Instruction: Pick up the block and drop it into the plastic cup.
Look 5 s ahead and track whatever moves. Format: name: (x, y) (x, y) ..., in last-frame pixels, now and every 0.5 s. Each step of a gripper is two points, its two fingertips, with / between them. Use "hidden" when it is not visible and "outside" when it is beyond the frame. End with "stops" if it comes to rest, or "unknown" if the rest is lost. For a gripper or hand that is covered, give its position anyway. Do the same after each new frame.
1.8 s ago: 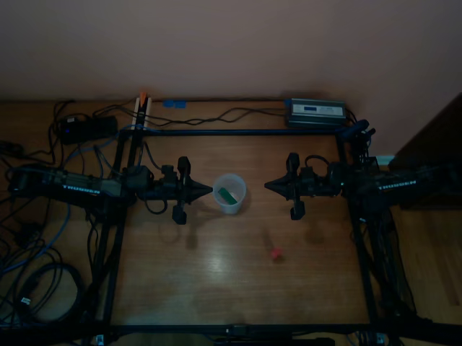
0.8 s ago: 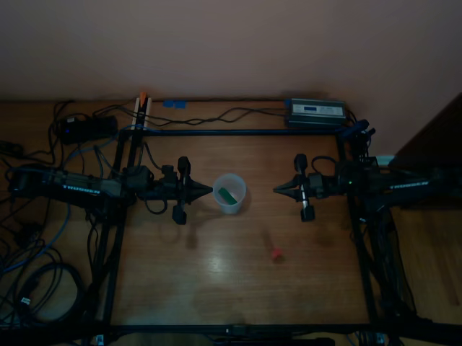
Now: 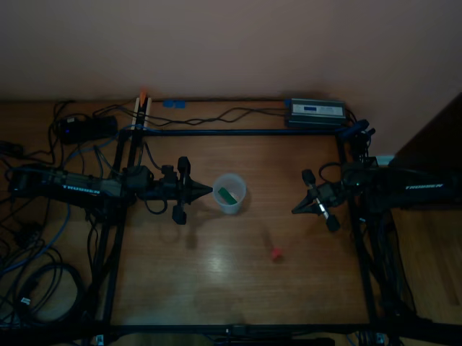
robot's right gripper: (289, 213)/(289, 213) (294, 224)/(285, 206) (293, 221)/(288, 210) (292, 220)/(290, 217) (292, 227)/(283, 208) (289, 224)/(284, 212) (293, 231)/(284, 213) (291, 238)/(284, 225) (289, 245)/(281, 231) (286, 247)/(278, 233) (286, 251)/(277, 237)

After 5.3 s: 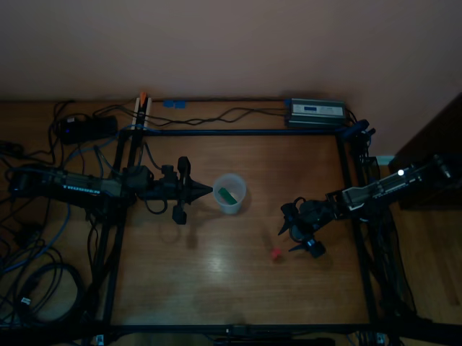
red block: (276, 254) (276, 254) (276, 254) (275, 254) (275, 250) (275, 232) (273, 180) (258, 178) (243, 175) (233, 179) (232, 195)
robot's right gripper: (286, 252)/(276, 237) (280, 257)/(270, 242) (275, 265)/(265, 250) (274, 265)/(265, 251) (271, 260)/(268, 256) (269, 237)/(267, 233) (270, 176)/(271, 171) (238, 167)/(238, 163) (228, 172)/(228, 168) (227, 177)/(227, 172) (227, 182)/(225, 169)

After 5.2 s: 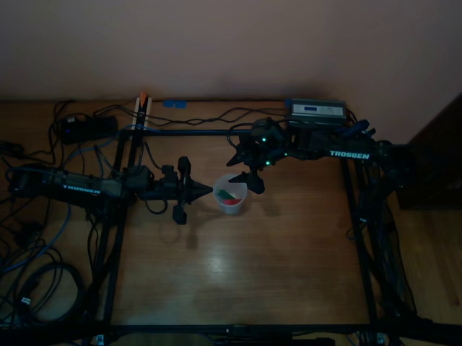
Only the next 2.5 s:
robot's right gripper: (226, 181)/(224, 166) (233, 171)/(232, 168) (265, 170)/(265, 169) (281, 178)/(281, 177) stops

